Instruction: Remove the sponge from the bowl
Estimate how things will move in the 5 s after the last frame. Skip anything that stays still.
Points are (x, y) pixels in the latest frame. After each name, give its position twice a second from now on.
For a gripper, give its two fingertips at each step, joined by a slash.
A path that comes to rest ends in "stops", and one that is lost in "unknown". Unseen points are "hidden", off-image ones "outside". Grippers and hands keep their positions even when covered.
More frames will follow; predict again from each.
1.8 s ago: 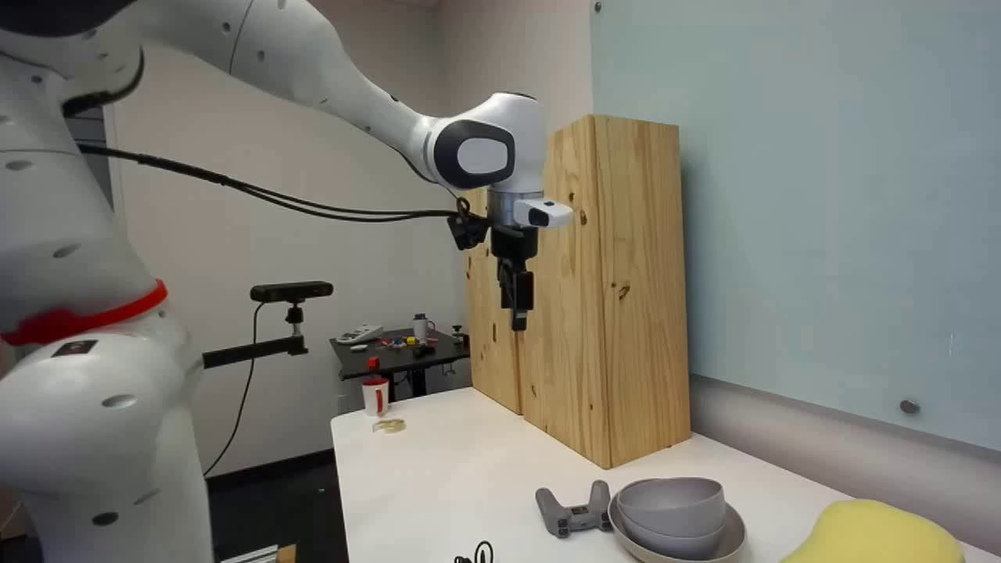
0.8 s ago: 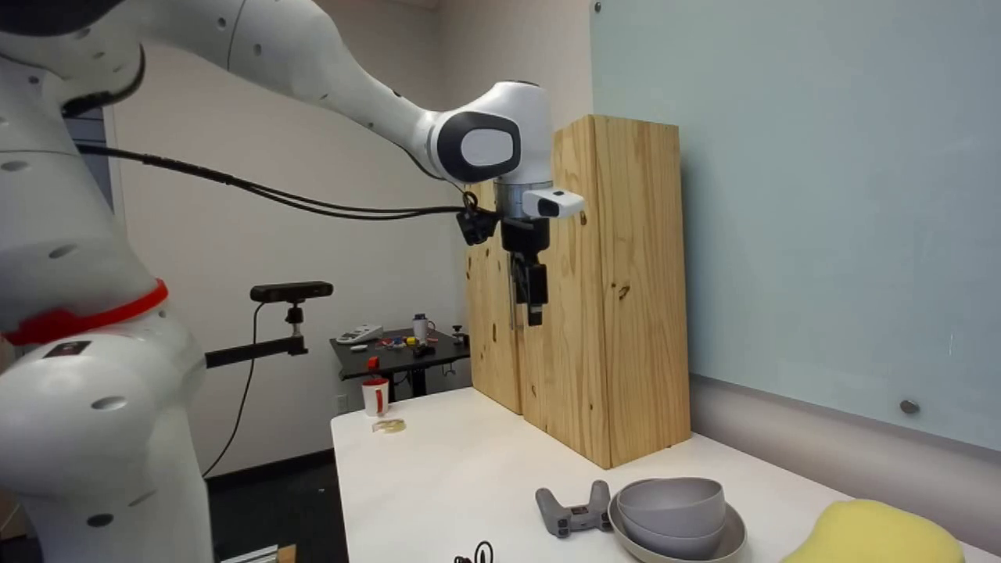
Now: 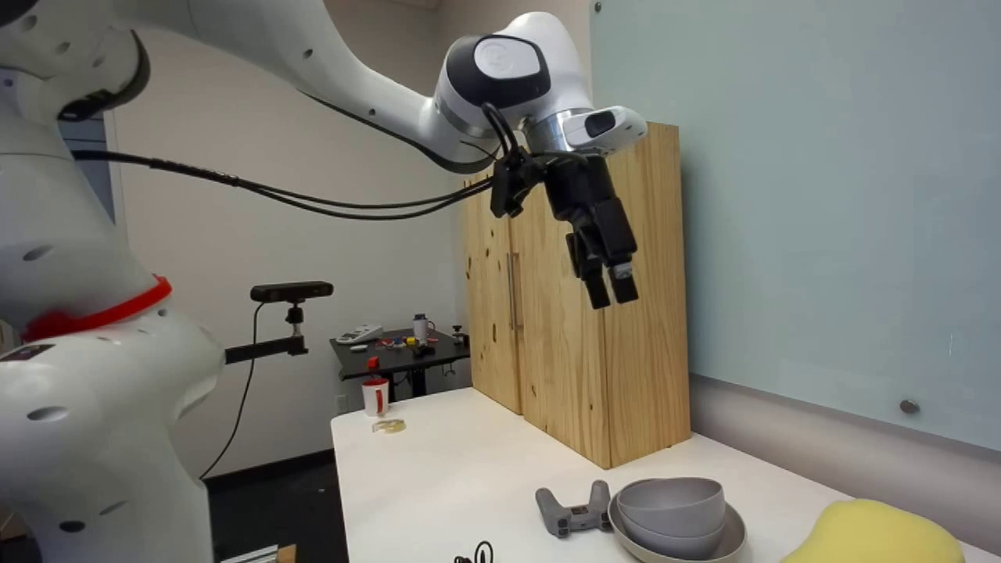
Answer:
gripper: (632, 299)/(606, 306) (722, 299)/(679, 312) (829, 323)/(758, 330) (836, 427)/(764, 404) (856, 504)/(777, 468) (873, 511)/(793, 475) (855, 485)/(780, 454) (856, 486)/(781, 454) (855, 519)/(780, 479) outside/(778, 520) outside/(761, 544)

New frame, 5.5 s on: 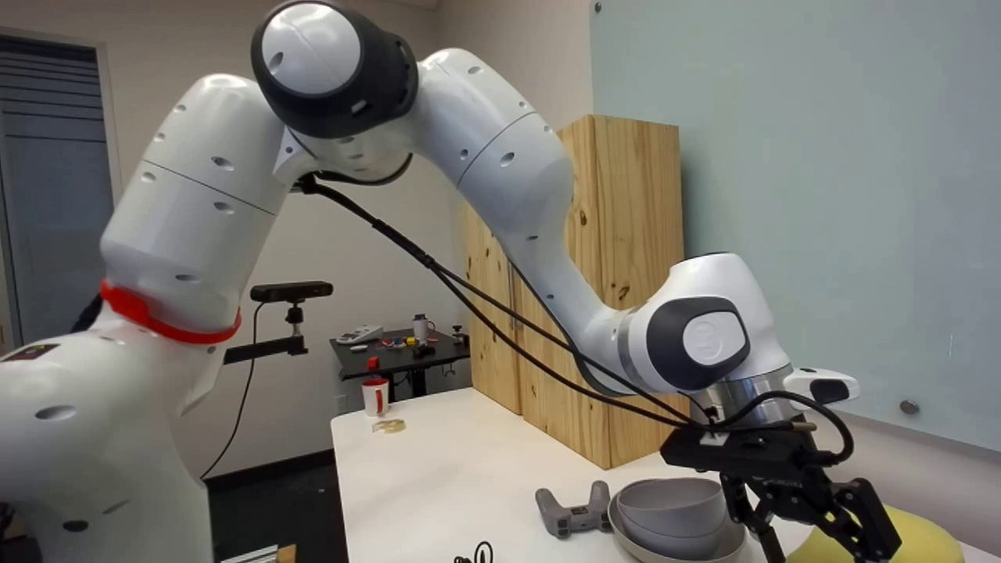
gripper: outside (837, 552)/(758, 528) (856, 550)/(775, 527) (870, 546)/(790, 529) (879, 530)/(804, 524) (886, 509)/(814, 510) (879, 509)/(808, 508) (879, 537)/(809, 530) outside/(820, 554) outside outside

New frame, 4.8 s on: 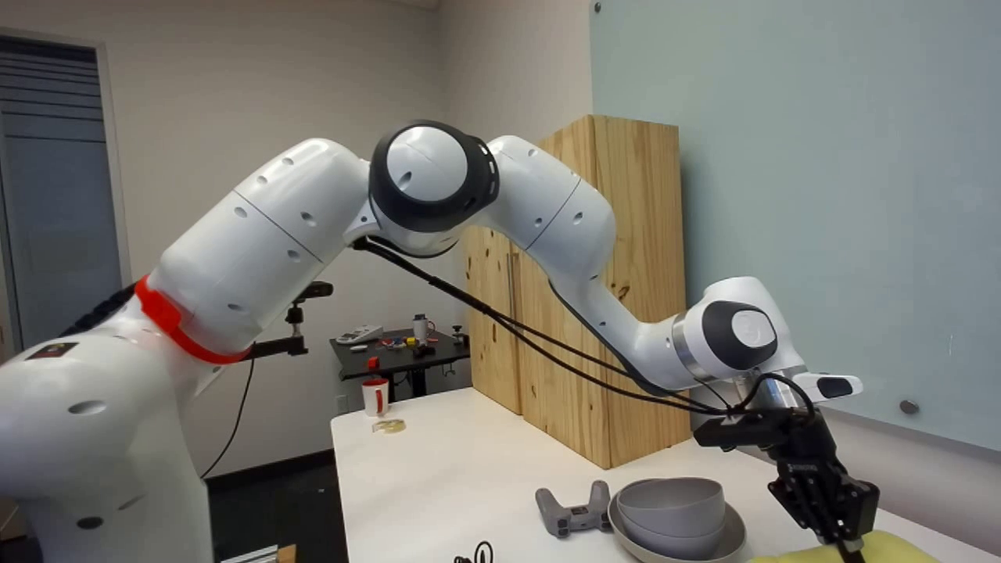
yellow sponge: (856, 561) (873, 544) (881, 504) (847, 442) (826, 461) (804, 483) (776, 502) (745, 518) (711, 529) (676, 539) (662, 549)
gripper: outside (876, 528)/(870, 527) (872, 471)/(867, 472) (834, 403)/(829, 404) (830, 417)/(825, 417) (803, 446)/(798, 445) (786, 468)/(781, 465) (764, 495)/(760, 491) (749, 506)/(744, 501) (699, 516)/(696, 510) (686, 557)/(683, 550)

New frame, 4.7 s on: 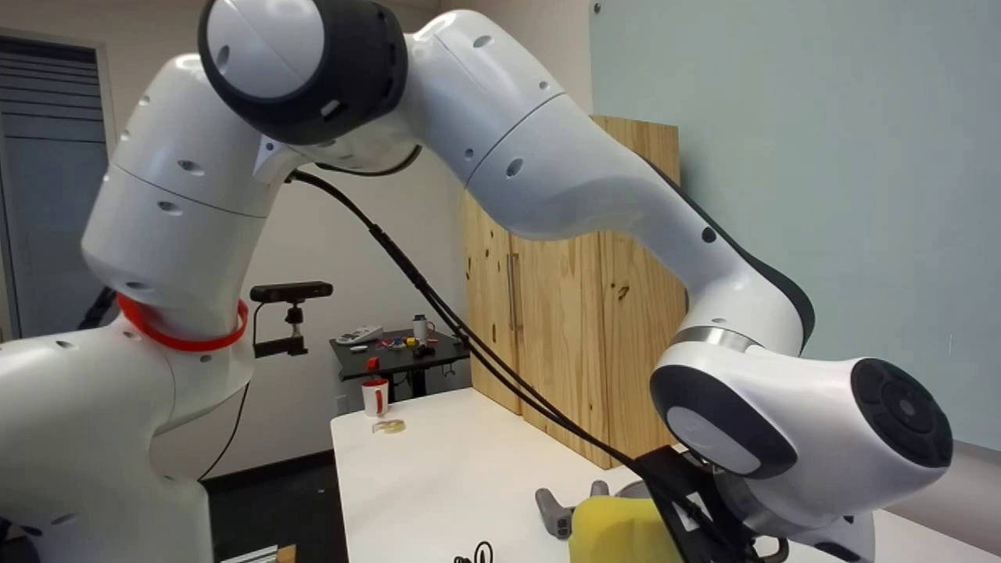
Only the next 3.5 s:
yellow sponge: (660, 544) (663, 553) (670, 561) (677, 561) stops
gripper: (684, 533)/(681, 527) outside/(684, 558) outside/(670, 538) outside/(658, 495) (769, 510)/(704, 461) (826, 457)/(752, 433) (836, 441)/(762, 426) (737, 394)/(681, 386)

